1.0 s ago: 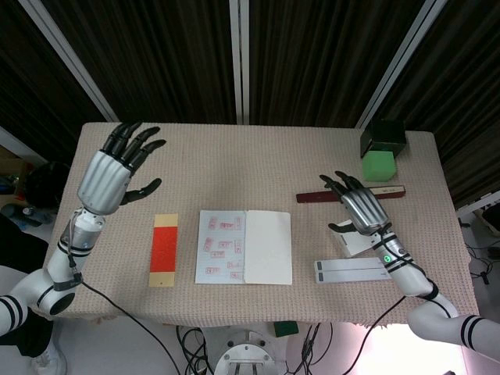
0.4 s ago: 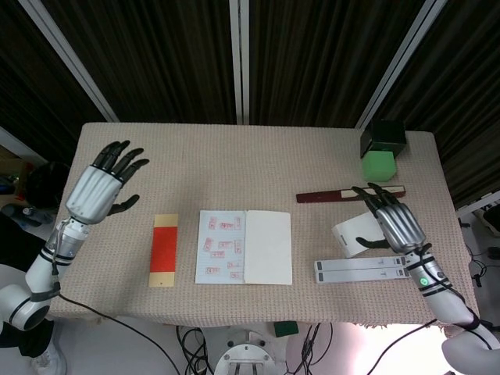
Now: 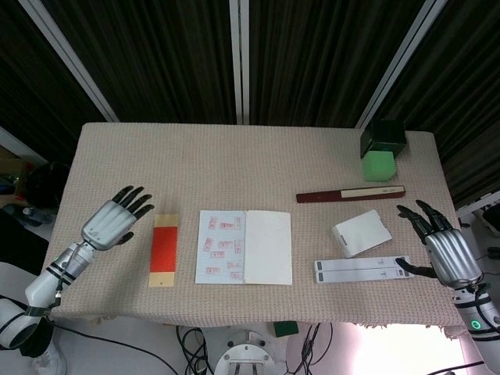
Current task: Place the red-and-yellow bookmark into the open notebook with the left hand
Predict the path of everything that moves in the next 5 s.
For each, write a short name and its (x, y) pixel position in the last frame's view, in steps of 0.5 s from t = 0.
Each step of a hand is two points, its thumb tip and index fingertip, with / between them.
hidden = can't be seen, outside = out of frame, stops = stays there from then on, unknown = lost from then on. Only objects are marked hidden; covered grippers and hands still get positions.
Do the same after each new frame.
red-and-yellow bookmark: (163, 250) (163, 250) (163, 250) (163, 250) (161, 250) (162, 248) (195, 243) (222, 247) (232, 245) (226, 244) (227, 246)
left hand: (133, 234)/(154, 206) (153, 247)/(170, 230) (167, 245)/(180, 238) (168, 246)/(180, 241) (166, 246)/(178, 242) (166, 243)/(178, 237) (200, 238)/(212, 234) (228, 243)/(240, 238) (238, 242)/(250, 236) (233, 240)/(245, 236) (234, 240)/(246, 235)
right hand: (396, 260)/(398, 214) (400, 263)/(405, 218) (402, 263)/(409, 218) (404, 265)/(412, 220) (404, 265)/(412, 220) (402, 265)/(410, 220) (405, 263)/(414, 219) (413, 262)/(423, 218) (415, 263)/(425, 218) stops

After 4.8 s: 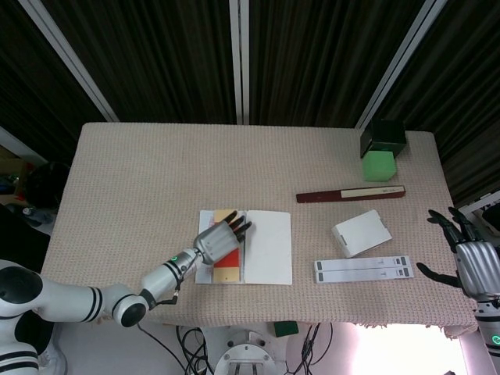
red-and-yellow bookmark: (226, 245) (229, 247) (230, 247) (230, 247) (232, 247) (236, 247) stops
left hand: (233, 241)/(245, 237) (235, 239)/(247, 232) (235, 235)/(246, 226) (236, 234)/(247, 224) (239, 234)/(251, 225) (243, 234)/(256, 225) (246, 235)/(259, 227) (249, 255)/(263, 248) (255, 273)/(270, 267) (256, 272)/(272, 266) (252, 268)/(267, 261)

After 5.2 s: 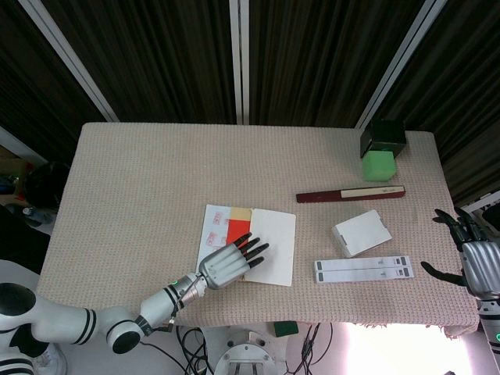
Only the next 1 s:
left hand: (248, 266)/(264, 259) (159, 226)/(170, 185) (62, 246)/(52, 202)
right hand: (421, 262)/(432, 219) (431, 258)/(444, 215) (432, 263)/(448, 215)

